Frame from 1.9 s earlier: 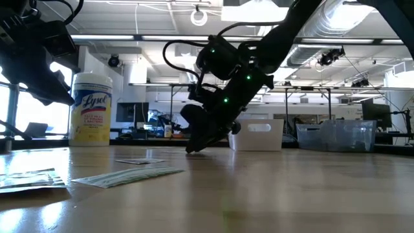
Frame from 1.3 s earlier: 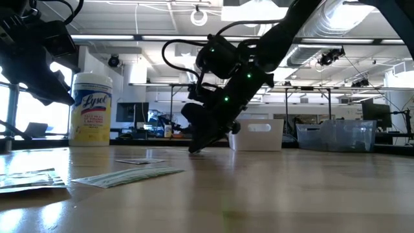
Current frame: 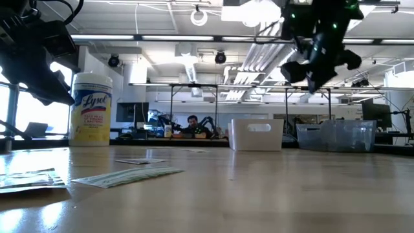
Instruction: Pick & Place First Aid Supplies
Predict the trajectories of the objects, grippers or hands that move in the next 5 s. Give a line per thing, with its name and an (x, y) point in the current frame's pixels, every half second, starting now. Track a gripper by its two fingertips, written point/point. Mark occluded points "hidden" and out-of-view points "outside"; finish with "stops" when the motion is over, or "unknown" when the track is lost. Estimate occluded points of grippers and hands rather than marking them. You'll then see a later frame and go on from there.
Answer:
robot's left gripper: (73, 101)/(69, 97) (73, 102)/(69, 97) (73, 102)/(69, 97) (85, 99)/(83, 95) (110, 69)/(108, 63) (123, 86)/(120, 81) (137, 118)/(131, 111) (140, 145)/(135, 146) (131, 155)/(126, 157) (128, 172)/(124, 177) (124, 178)/(124, 178)
robot's right gripper: (313, 92)/(313, 92) (339, 117)/(340, 117) (340, 122)/(348, 120) (285, 84)/(292, 84) (249, 64)/(254, 68) (240, 61)/(244, 65) (239, 59)/(243, 64) (239, 58)/(243, 64) (239, 58)/(242, 64) (239, 58)/(242, 63) (243, 54)/(243, 61)

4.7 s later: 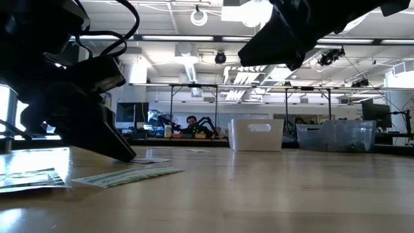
dark-printed square wipe packet: (146, 160) (147, 152) (148, 157) (157, 161) (166, 160) (166, 156) (160, 147) (172, 139) (177, 135) (188, 129) (232, 74)
robot's left gripper: (126, 175)/(123, 178) (126, 176)/(125, 176) (146, 143)/(145, 145) (152, 167)/(152, 171) (153, 180)/(153, 181) (156, 170)/(156, 170) (162, 147)/(162, 147) (175, 133)/(175, 133) (180, 127)/(180, 127) (144, 127)/(141, 127) (115, 131)/(108, 128)
robot's right gripper: (240, 57)/(242, 63) (243, 54)/(243, 61) (242, 54)/(243, 61) (241, 54)/(242, 60) (242, 52)/(242, 59) (213, 83)/(214, 87) (181, 136)/(190, 136) (177, 141)/(184, 145) (180, 143)/(181, 143) (188, 143)/(188, 143) (237, 74)/(237, 74)

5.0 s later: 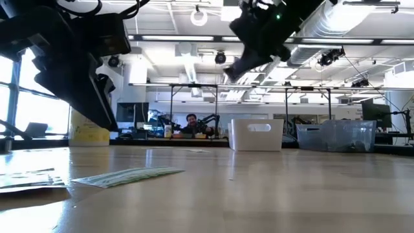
dark-printed square wipe packet: (232, 74) (255, 111) hidden hidden hidden hidden hidden hidden hidden hidden hidden
robot's left gripper: (115, 131)/(108, 128) (121, 126)/(114, 122) (137, 100)/(134, 95) outside outside outside outside outside outside outside outside
robot's right gripper: (237, 74)/(237, 74) (257, 112)/(257, 112) (262, 119)/(267, 119) (234, 81)/(239, 84) (228, 34)/(232, 42) (224, 21)/(228, 31) stops

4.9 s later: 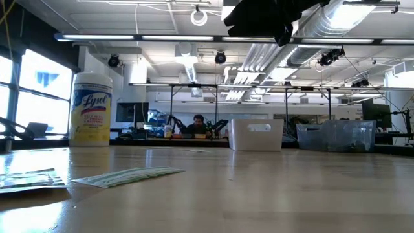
small white wipe packet: hidden hidden hidden hidden hidden (155, 32) (172, 25) (183, 19) (187, 24) (207, 51) (227, 83)
robot's left gripper: outside outside outside outside (91, 76)/(91, 76) (185, 17)/(186, 17) (202, 9)/(202, 8) (202, 8)/(202, 5) (199, 4)/outside (142, 8)/outside (105, 46)/(98, 26)
robot's right gripper: (226, 24)/(229, 33) (226, 24)/(229, 33) (226, 24)/(229, 34) (220, 29)/(224, 38) (189, 43)/(192, 50) (176, 34)/(183, 45) (169, 6)/(173, 26) (171, 16)/(173, 22) (173, 23)/(173, 23) (212, 64)/(212, 64) (244, 102)/(244, 102)

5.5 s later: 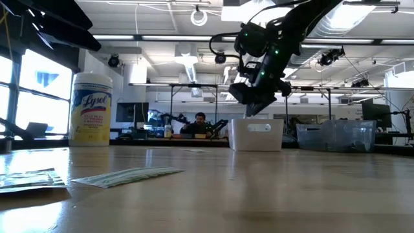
long green-printed bandage packet: (128, 176) (128, 176) (128, 176) (128, 176) (120, 176) (124, 171) (134, 165) (224, 124) (310, 59) (331, 90) (329, 118)
robot's right gripper: (249, 115)/(253, 114) (231, 106)/(238, 105) (176, 41)/(182, 47) (133, 134)/(142, 129) (150, 194)/(155, 183) (143, 186)/(149, 181) (152, 189)/(154, 187) (227, 130)/(227, 129) (312, 62)/(312, 61) (331, 88)/(331, 88) (332, 114)/(336, 113)

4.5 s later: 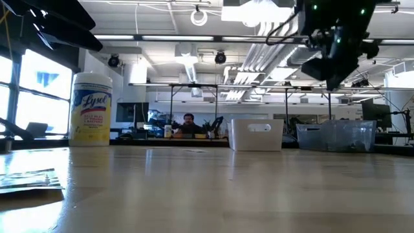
long green-printed bandage packet: (331, 90) (329, 118) (334, 132) (339, 146) stops
tan bandage in white wrapper: (39, 150) (39, 150) (39, 150) (39, 150) (39, 150) (39, 150) (40, 150) (42, 150) (71, 131) (105, 107) (134, 88)
robot's left gripper: (103, 47)/(96, 26) (102, 48)/(95, 26) (99, 52)/(94, 32) (86, 77)/(89, 65) (63, 117)/(78, 117) (55, 142)/(73, 143) (54, 153)/(72, 153) (62, 154)/(68, 154) (92, 138)/(92, 138) (129, 98)/(129, 98) (154, 72)/(154, 72)
robot's right gripper: (331, 88)/(331, 88) (332, 114)/(336, 113) (321, 111)/(328, 109) (272, 79)/(277, 82) (242, 61)/(246, 68) (231, 77)/(235, 83) (231, 76)/(235, 83) (231, 76)/(235, 83) (231, 76)/(235, 83) (232, 77)/(235, 83) (203, 83)/(205, 82)

